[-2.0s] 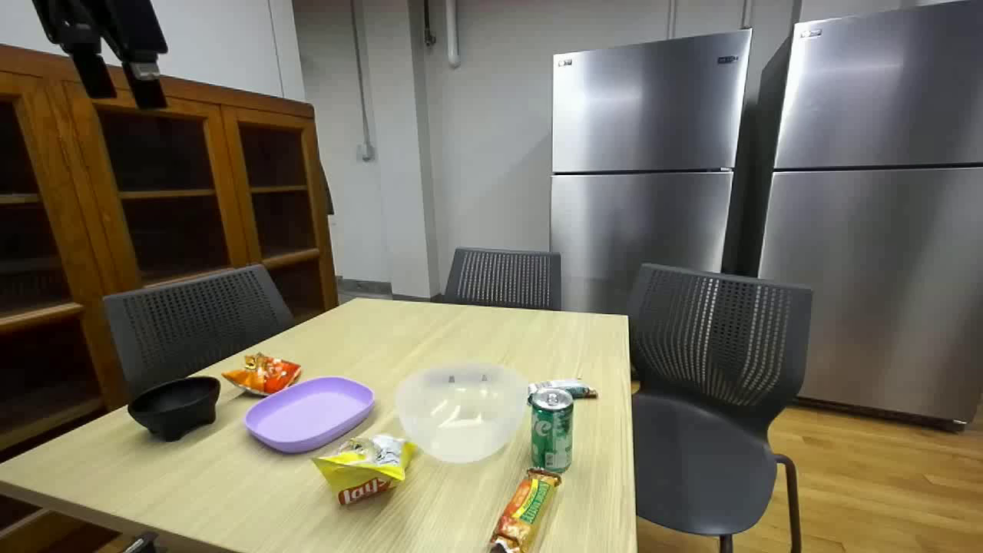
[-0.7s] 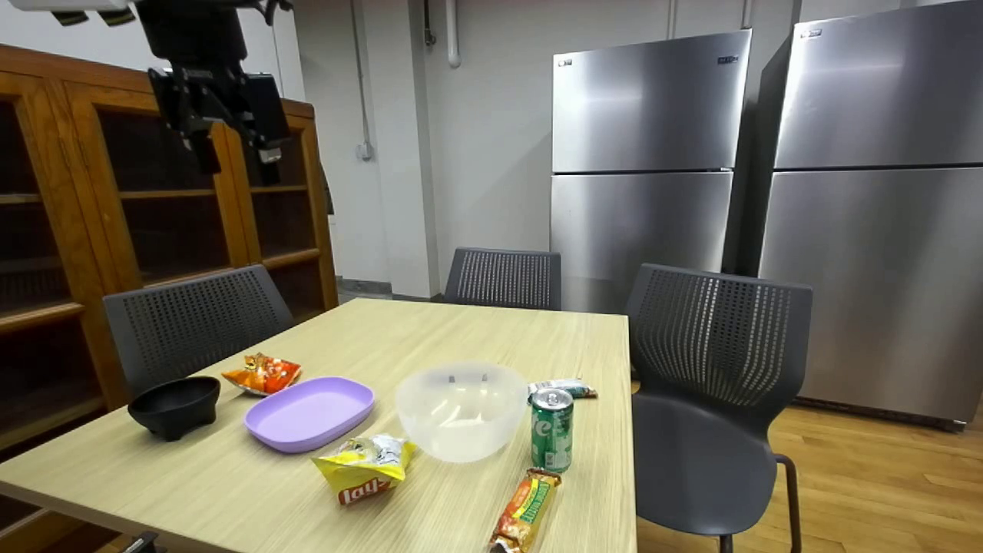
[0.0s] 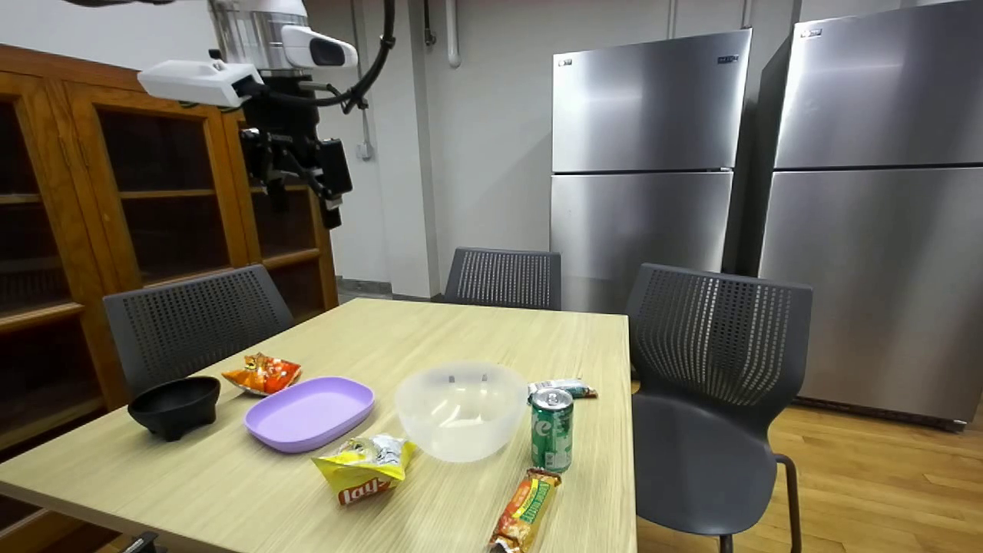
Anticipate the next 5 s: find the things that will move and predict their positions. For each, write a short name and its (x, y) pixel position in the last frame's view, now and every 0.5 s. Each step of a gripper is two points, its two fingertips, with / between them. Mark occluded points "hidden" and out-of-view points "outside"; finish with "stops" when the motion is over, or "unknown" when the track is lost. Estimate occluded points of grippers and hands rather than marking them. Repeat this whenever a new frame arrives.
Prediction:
gripper: (334, 225)/(284, 215) (370, 236)/(329, 225) (394, 243)/(360, 231) (404, 247)/(371, 236) (406, 250)/(373, 238) (424, 279)/(396, 267) (432, 300)/(410, 287) (441, 316)/(422, 303) (444, 336)/(428, 325) (449, 346)/(435, 335) (449, 359)/(440, 347)

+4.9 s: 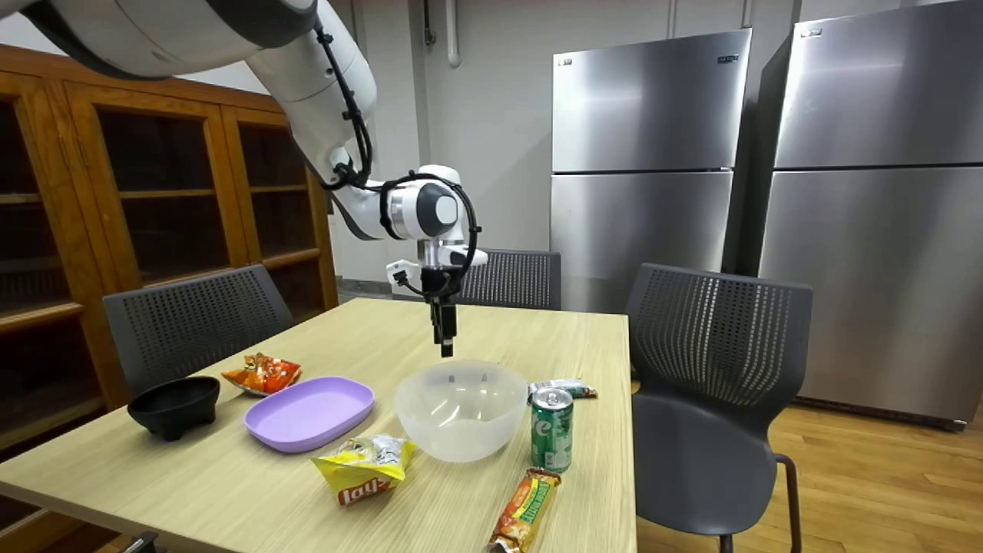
dark wrapped snack bar: (464, 378) (464, 378) (464, 378) (464, 377) (464, 370) (457, 350) (433, 327) (396, 330) (354, 353) (339, 377) (327, 398)
gripper: (449, 357)/(439, 345) (447, 372)/(441, 359) (446, 381)/(442, 367) (445, 385)/(443, 376) (446, 383)/(444, 378) (444, 361)/(441, 357) (422, 335)/(416, 332) (387, 339)/(379, 336) (338, 363)/(329, 360) (315, 390)/(305, 386) (314, 409)/(304, 405)

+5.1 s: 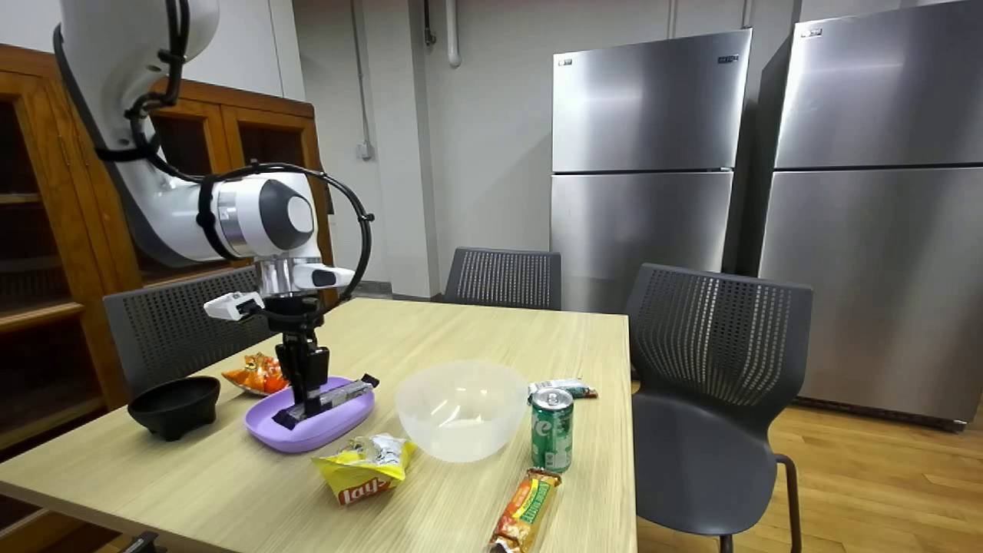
gripper: (314, 412)/(304, 408) (319, 414)/(307, 411) (332, 393)/(307, 387) (342, 386)/(318, 378) (349, 407)/(329, 394) (349, 408)/(329, 395) (348, 419)/(332, 404) (351, 436)/(338, 417) (354, 447)/(348, 423) (362, 456)/(363, 429) (361, 460)/(362, 446)

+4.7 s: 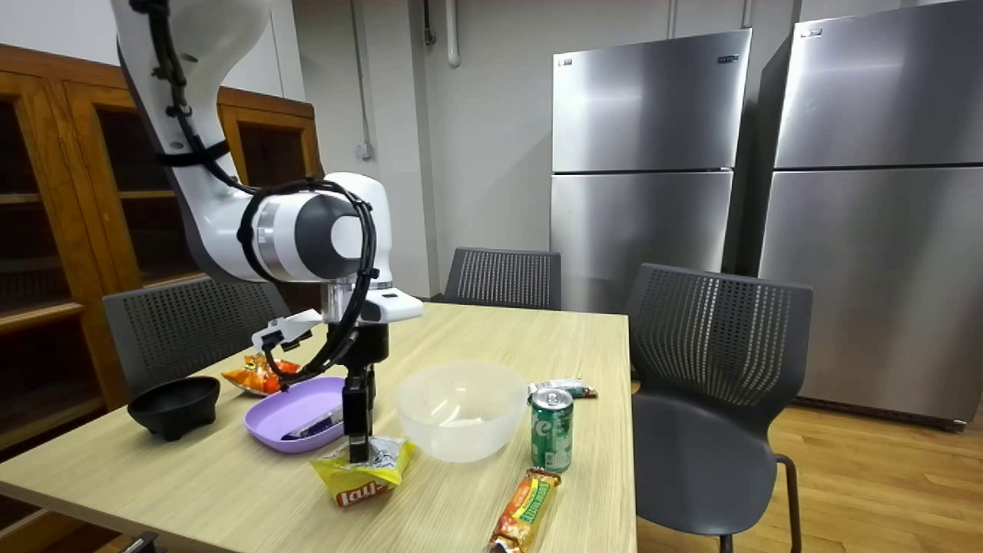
yellow Lay's chip bag: (363, 470) (362, 470) (361, 466) (361, 433) (369, 393) (387, 367) (421, 351) (461, 352) (479, 380) (481, 410) (481, 410)
gripper: (362, 459)/(363, 437) (360, 457)/(361, 450) (358, 451)/(358, 450) (357, 421)/(357, 421) (370, 376)/(370, 376) (380, 352)/(380, 352) (420, 332)/(420, 331) (461, 336)/(461, 336) (486, 349)/(485, 345) (494, 352)/(491, 334) (528, 343)/(517, 322)

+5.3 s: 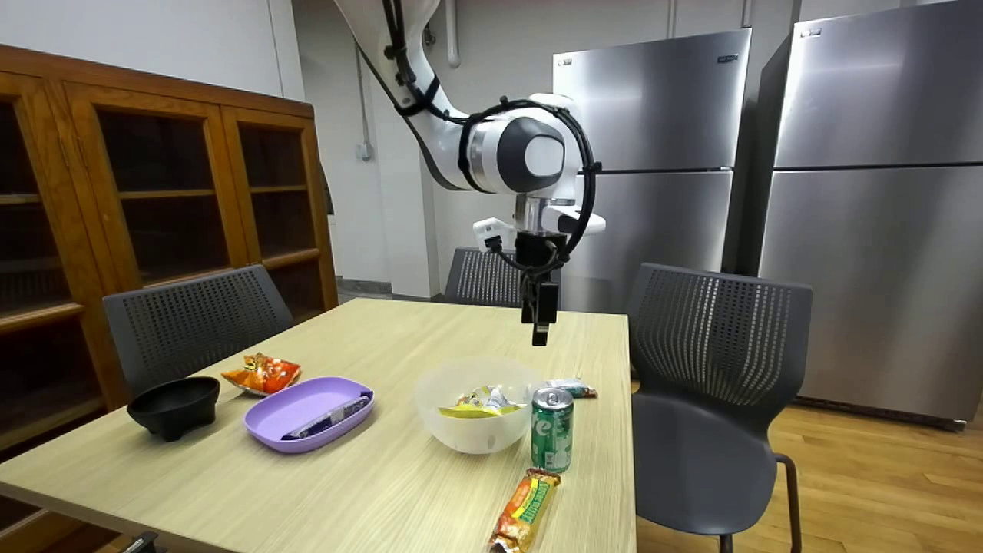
green and silver snack bar: (561, 390) (561, 390) (561, 391) (561, 391) (561, 392) (564, 392) (566, 393) (575, 379) (576, 348) (555, 327) (507, 320)
gripper: (542, 346)/(527, 326) (556, 367)/(539, 346) (566, 384)/(548, 365) (568, 401)/(548, 382) (567, 408)/(547, 388) (564, 405)/(551, 392) (563, 402)/(555, 395) (576, 390)/(567, 382) (581, 356)/(571, 349) (559, 338)/(548, 331) (512, 329)/(501, 324)

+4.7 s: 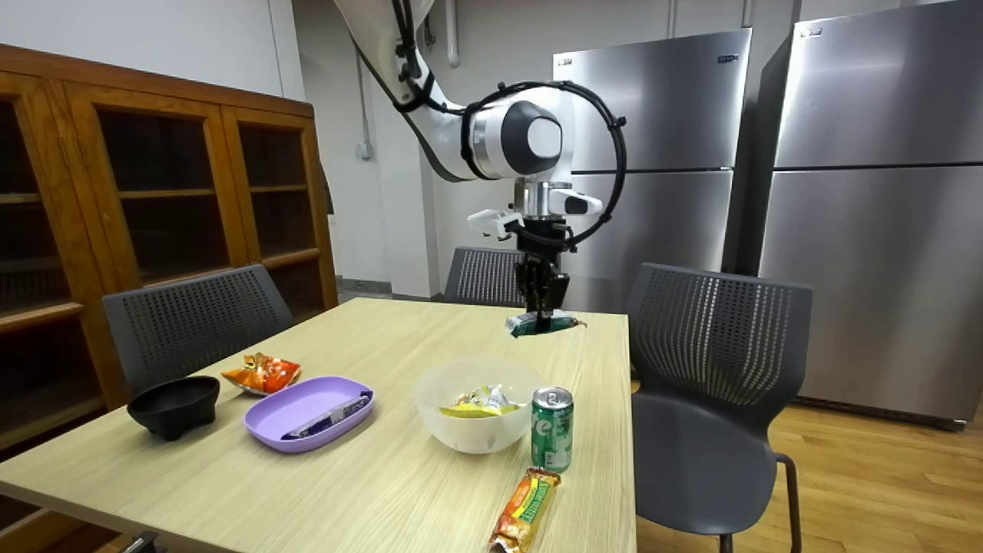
green and silver snack bar: (544, 323) (489, 318) (432, 321) (390, 325) (361, 339) (333, 353) (326, 377) (325, 390) (320, 401) (312, 415) (312, 415)
gripper: (545, 333)/(534, 327) (493, 328)/(481, 323) (436, 328)/(423, 324) (396, 332)/(382, 328) (362, 343)/(348, 339) (336, 357)/(322, 354) (331, 383)/(317, 380) (330, 397)/(315, 394) (329, 399)/(315, 396) (332, 397)/(306, 392) (344, 390)/(308, 383)

